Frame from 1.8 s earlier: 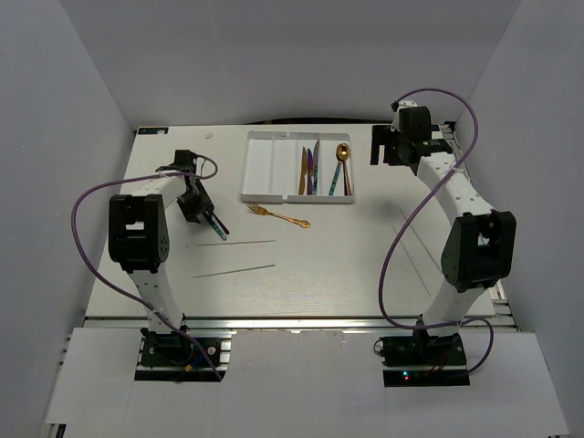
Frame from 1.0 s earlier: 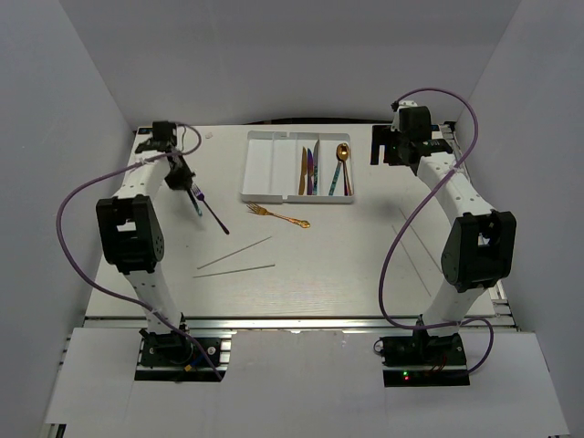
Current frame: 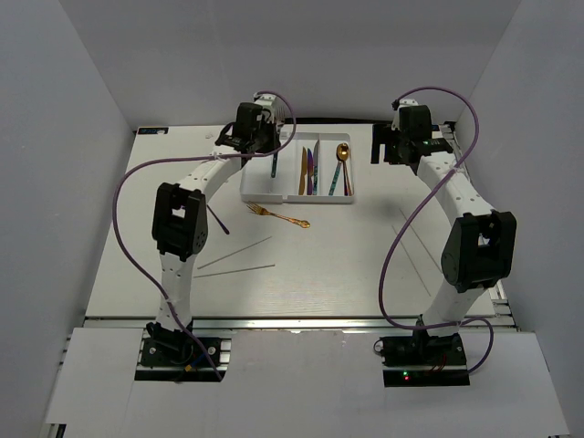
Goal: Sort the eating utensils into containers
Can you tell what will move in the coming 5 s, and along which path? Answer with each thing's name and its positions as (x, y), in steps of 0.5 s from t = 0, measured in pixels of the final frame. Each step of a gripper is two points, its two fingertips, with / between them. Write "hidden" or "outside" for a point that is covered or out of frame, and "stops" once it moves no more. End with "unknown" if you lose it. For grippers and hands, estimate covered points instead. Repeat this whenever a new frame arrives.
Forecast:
silver fork with teal handle: (276, 141) (284, 154) (285, 164) stops
purple fork: (209, 208) (209, 208) (209, 208) (209, 208) (209, 208) (210, 199) (218, 140) (263, 138) (282, 145) (281, 155) (276, 168)
robot's left gripper: (278, 144)/(278, 144) (285, 155)/(286, 155) (286, 164)/(289, 164) (252, 153)/(263, 150) (198, 194)/(210, 190) (202, 211)/(206, 209) (202, 168)/(202, 168) (273, 130)/(273, 130) (285, 140)/(285, 140) (283, 157)/(283, 157) (275, 165)/(283, 164)

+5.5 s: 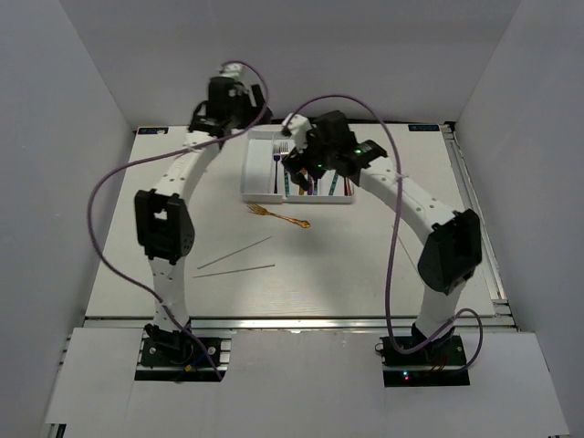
ornate gold fork: (278, 215) (278, 215) (278, 215) (278, 215) (277, 217) (276, 223) (270, 199) (273, 188) (280, 186) stops
robot's left gripper: (248, 117)/(269, 113) (151, 137)/(174, 126) (158, 149)/(181, 137) (160, 153)/(182, 142) (161, 159)/(183, 147) (161, 161)/(183, 149) stops
robot's right gripper: (292, 180)/(309, 159) (271, 237)/(280, 218) (275, 234)/(283, 217) (281, 227)/(289, 213) (284, 226)/(286, 220) (286, 227)/(286, 227) (278, 213)/(278, 213) (294, 155)/(294, 155) (273, 173)/(284, 162) (280, 186)/(284, 173) (282, 192)/(284, 176)

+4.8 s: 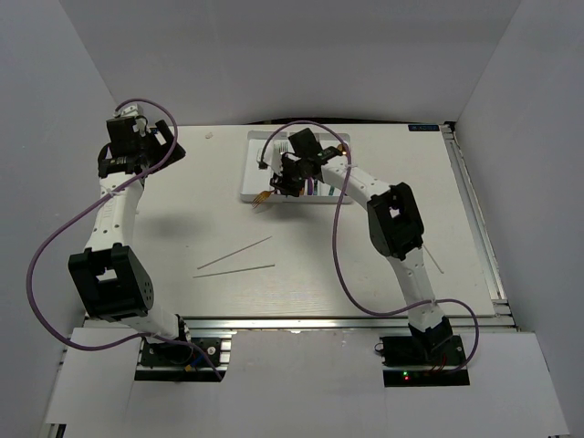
ornate gold fork: (281, 186) (281, 186) (275, 180) (283, 169) (297, 156) (293, 166) (285, 169) stops
white chopstick: (235, 253) (235, 253) (235, 253) (235, 253) (235, 253) (235, 253) (235, 253) (235, 253) (234, 253) (237, 243) (264, 156)
white chopstick: (234, 271) (234, 271) (234, 271) (234, 271) (234, 271) (234, 271) (234, 271) (234, 271) (236, 275) (243, 287) (243, 287)
robot's left gripper: (158, 163)/(183, 151) (158, 164)/(183, 152) (158, 165)/(183, 153) (158, 165)/(182, 153) (154, 167)/(178, 153) (152, 172)/(177, 159) (161, 179)/(186, 173) (230, 231)/(241, 243) (227, 254)/(233, 261) (229, 257)/(229, 257) (264, 142)/(264, 142)
robot's right gripper: (282, 194)/(284, 179) (282, 191)/(283, 178) (282, 185)/(282, 185) (280, 141)/(280, 141) (293, 161)/(293, 161) (291, 170)/(291, 170) (277, 163)/(288, 167) (315, 129)/(341, 123) (375, 158)/(402, 156) (385, 155)/(413, 152) (386, 155)/(414, 152)

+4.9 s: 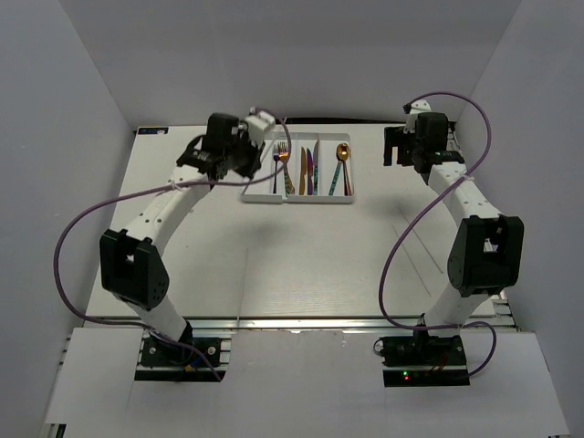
white chopstick: (243, 287) (243, 287) (243, 287) (243, 287) (243, 287) (243, 287) (243, 287) (243, 287) (244, 287) (258, 273) (274, 240)
robot's left gripper: (259, 167)/(259, 167) (262, 158)/(262, 158) (254, 165)/(254, 165) (255, 177)/(263, 176) (257, 147)/(270, 157) (246, 233)/(237, 249) (247, 261)/(234, 276) (254, 265)/(239, 282) (255, 266)/(245, 275) (247, 271)/(247, 272) (261, 256)/(261, 257)
robot's right gripper: (386, 155)/(414, 152) (387, 158)/(415, 155) (389, 157)/(417, 154) (389, 157)/(417, 154) (388, 156)/(416, 151) (386, 165)/(413, 158) (386, 176)/(413, 169) (387, 182)/(415, 175) (389, 182)/(417, 175) (392, 181)/(420, 175) (393, 178)/(421, 172)

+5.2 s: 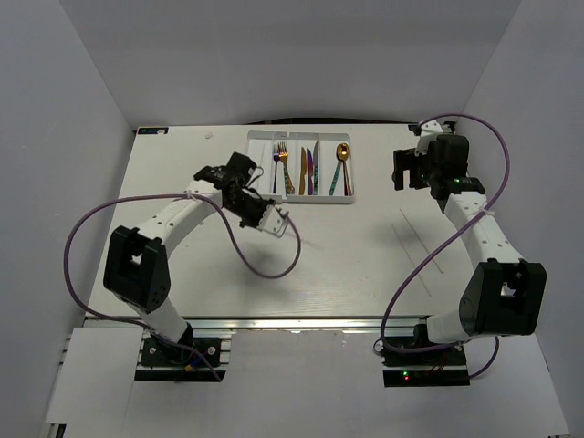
white chopstick: (278, 229) (269, 168) (262, 152) (259, 161) (259, 168) stops
white chopstick: (411, 260) (411, 260) (411, 260) (411, 260) (411, 260) (411, 260) (406, 259) (392, 247) (362, 218) (345, 220) (329, 234)
robot's left gripper: (275, 228)/(274, 228) (265, 159)/(265, 160) (261, 163)/(261, 163) (261, 168)/(262, 168) (256, 178)/(264, 177) (255, 155)/(267, 153) (248, 136)/(261, 136) (252, 144)/(267, 152) (306, 203)/(300, 224) (332, 221)/(324, 235) (336, 226)/(328, 236)
robot's right gripper: (394, 176)/(422, 170) (397, 169)/(425, 165) (402, 173)/(431, 169) (406, 192)/(432, 187) (401, 228)/(425, 223) (401, 244)/(419, 238) (403, 248)/(406, 247) (385, 223)/(385, 223) (356, 209)/(356, 209) (336, 209)/(336, 209) (323, 218)/(323, 218)

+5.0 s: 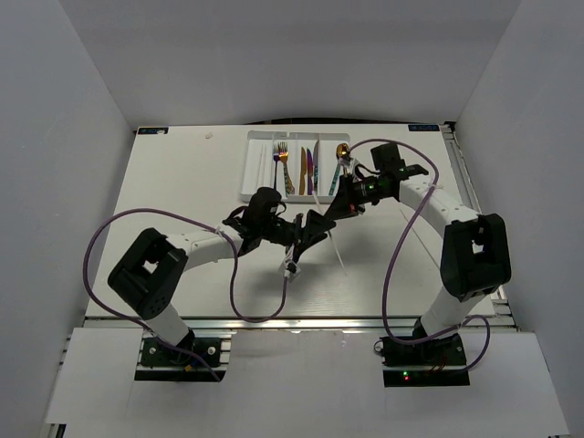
white chopstick: (329, 234) (326, 242) (289, 194) (254, 147) (259, 162) (257, 165) stops
white chopstick: (422, 241) (422, 241) (422, 241) (422, 241) (422, 241) (422, 241) (422, 241) (422, 241) (419, 237) (402, 212) (337, 168)
robot's left gripper: (336, 226)/(328, 236) (330, 237)/(330, 237) (314, 167)/(314, 167) (257, 161)/(257, 161) (262, 171)/(262, 171) (259, 168)/(259, 168) (256, 169)/(264, 167) (255, 138)/(264, 137) (250, 107)/(260, 108) (244, 131)/(254, 132) (285, 149)/(296, 151)
robot's right gripper: (323, 218)/(323, 218) (321, 208)/(333, 213) (390, 170)/(415, 169) (404, 205)/(431, 201) (417, 220)/(445, 215) (419, 222)/(447, 217) (424, 239)/(449, 234) (430, 253)/(449, 248) (429, 248)/(432, 248) (405, 226)/(405, 226) (335, 178)/(335, 178)

